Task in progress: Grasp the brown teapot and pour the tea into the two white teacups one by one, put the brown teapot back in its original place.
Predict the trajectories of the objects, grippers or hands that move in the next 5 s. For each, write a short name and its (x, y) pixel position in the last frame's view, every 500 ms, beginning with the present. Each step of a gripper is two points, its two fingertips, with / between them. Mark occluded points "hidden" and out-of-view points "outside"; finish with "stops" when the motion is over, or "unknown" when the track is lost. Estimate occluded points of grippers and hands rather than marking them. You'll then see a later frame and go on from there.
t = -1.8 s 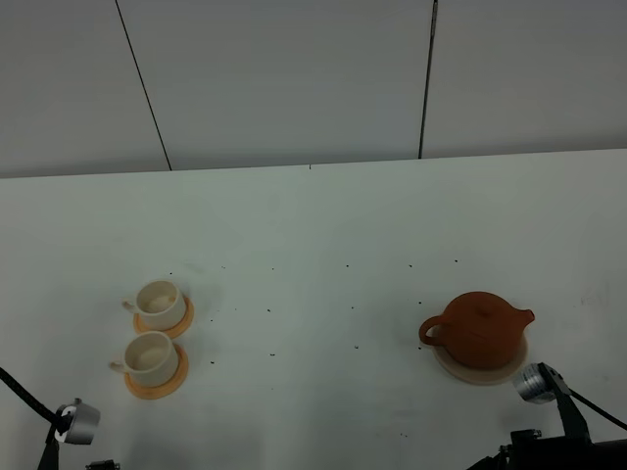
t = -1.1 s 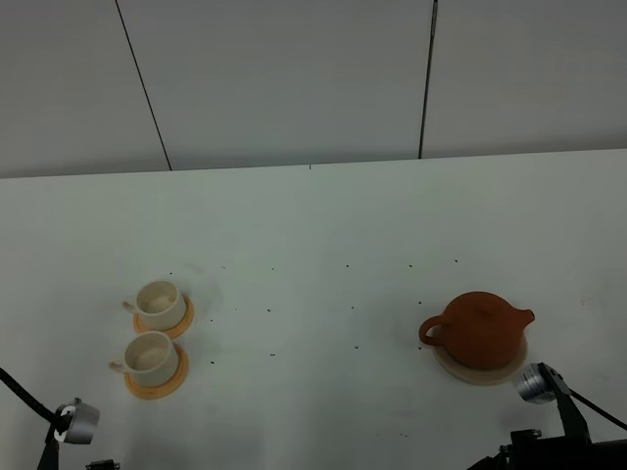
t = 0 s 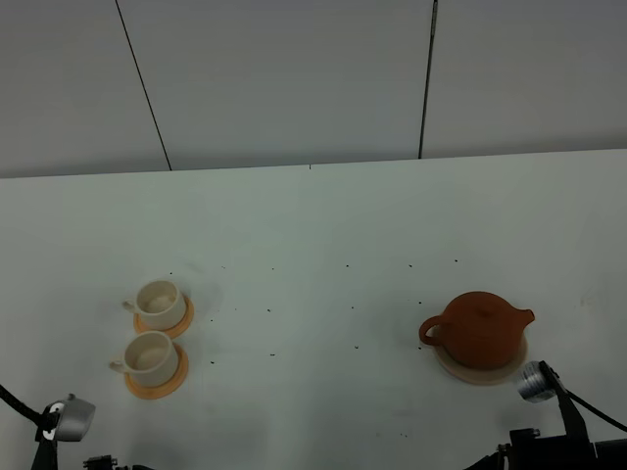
left gripper: outside (216, 466)/(224, 468) (213, 445)/(224, 457) (202, 381)/(213, 401) (163, 324)/(182, 341) (93, 341)/(127, 352) outside outside outside outside outside
right gripper: outside (399, 468)/(406, 468) (393, 459)/(400, 448) (383, 419)/(393, 401) (392, 369)/(410, 355) (432, 353)/(451, 340) (471, 386)/(489, 353) (497, 410)/(514, 363) (500, 416)/(516, 368) (501, 416)/(517, 368) (501, 410)/(518, 361)

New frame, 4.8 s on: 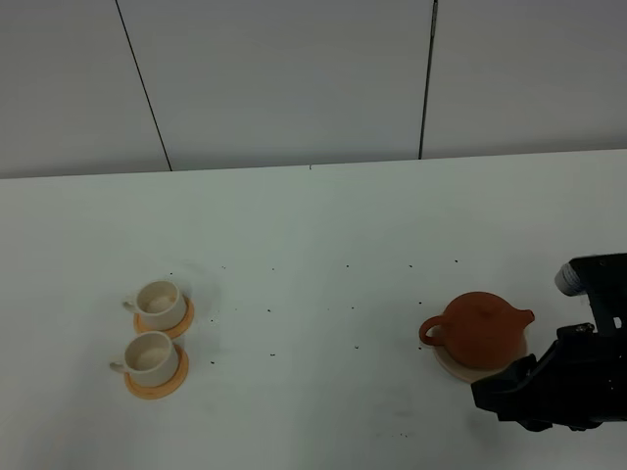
right gripper: (501, 414)/(517, 365) (502, 405)/(519, 357) (502, 404)/(519, 356) (500, 402)/(519, 355) (499, 399)/(518, 353) (498, 397)/(517, 352) (497, 395)/(517, 350) (496, 394)/(516, 349) (496, 394)/(516, 349) (494, 392)/(515, 347) (472, 376)/(490, 328)

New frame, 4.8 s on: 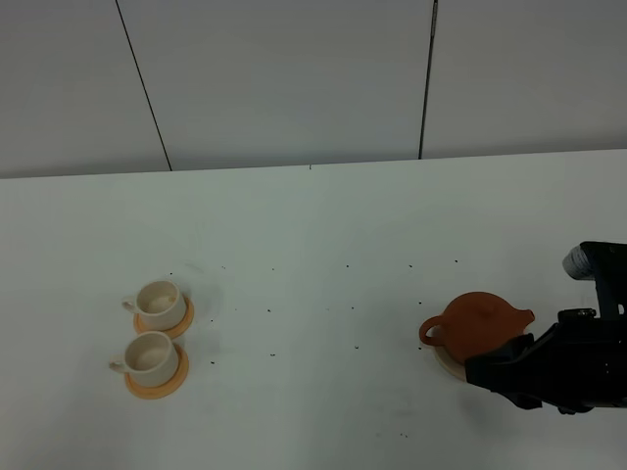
brown teapot: (479, 330) (479, 330) (479, 330) (479, 330) (479, 330) (479, 330) (477, 331) (475, 333) (477, 336) (485, 339) (493, 337)
right gripper: (491, 389)/(511, 344) (432, 350)/(444, 297) (378, 325)/(398, 285) (356, 276)/(390, 280) (365, 288)/(402, 291) (383, 314)/(421, 312) (388, 333)/(426, 328) (399, 353)/(436, 345) (409, 367)/(446, 357) (429, 382)/(465, 371) (456, 393)/(489, 377)

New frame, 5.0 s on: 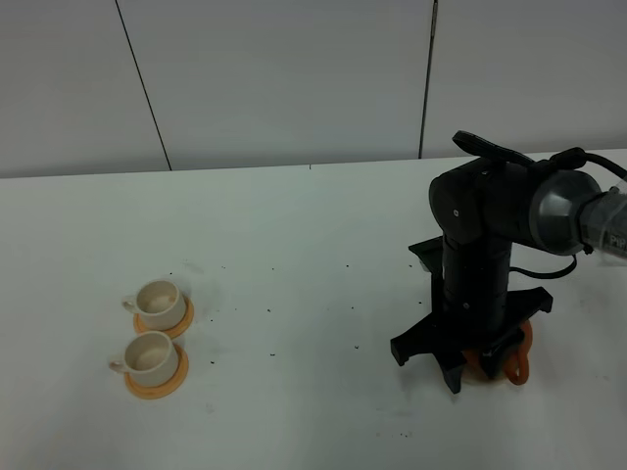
right gripper: (456, 393)/(489, 377) (449, 386)/(484, 371) (465, 356)/(502, 342) (493, 356)/(529, 341) (502, 369)/(538, 353) (502, 374)/(535, 357) (506, 373)/(533, 357) (507, 374)/(532, 359) (511, 379)/(531, 367) (515, 382)/(530, 370) (518, 378)/(530, 370)

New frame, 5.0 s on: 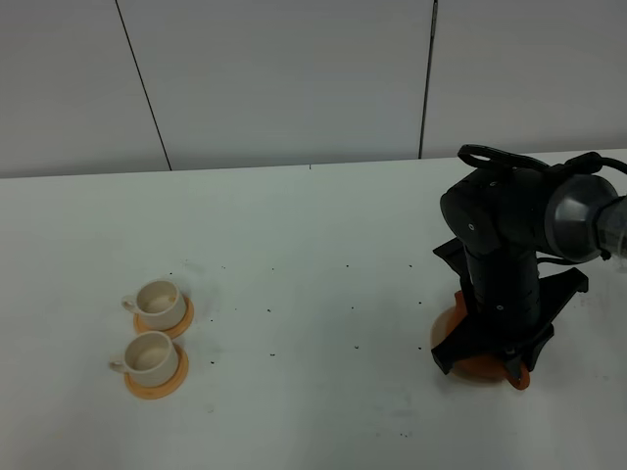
brown teapot: (490, 339) (491, 337) (485, 323) (436, 272) (382, 235) (286, 238) (251, 257) (221, 270) (206, 267) stops
right gripper: (518, 379)/(530, 370) (520, 371)/(533, 363) (516, 357)/(528, 350) (468, 306)/(479, 299) (413, 265)/(423, 258) (317, 264)/(326, 258) (288, 276)/(295, 270) (259, 281)/(264, 274) (243, 274)/(248, 266) (240, 269)/(242, 262) (238, 263)/(239, 255)

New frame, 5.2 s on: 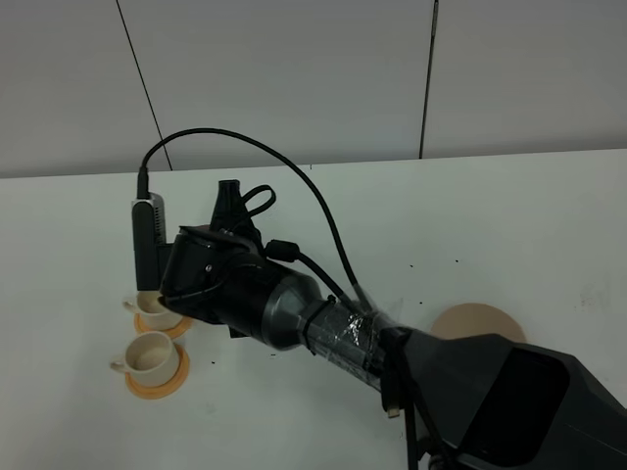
brown teapot: (205, 265) (201, 260) (199, 261) (195, 257) (194, 256) (195, 259) (192, 257) (195, 255) stops
right gripper: (237, 260)/(238, 253) (234, 252)/(233, 244) (232, 249)/(229, 242) (229, 245)/(226, 237) (228, 243)/(225, 235) (227, 244)/(223, 236) (225, 240)/(221, 233) (228, 238)/(224, 230) (228, 236)/(224, 228) stops

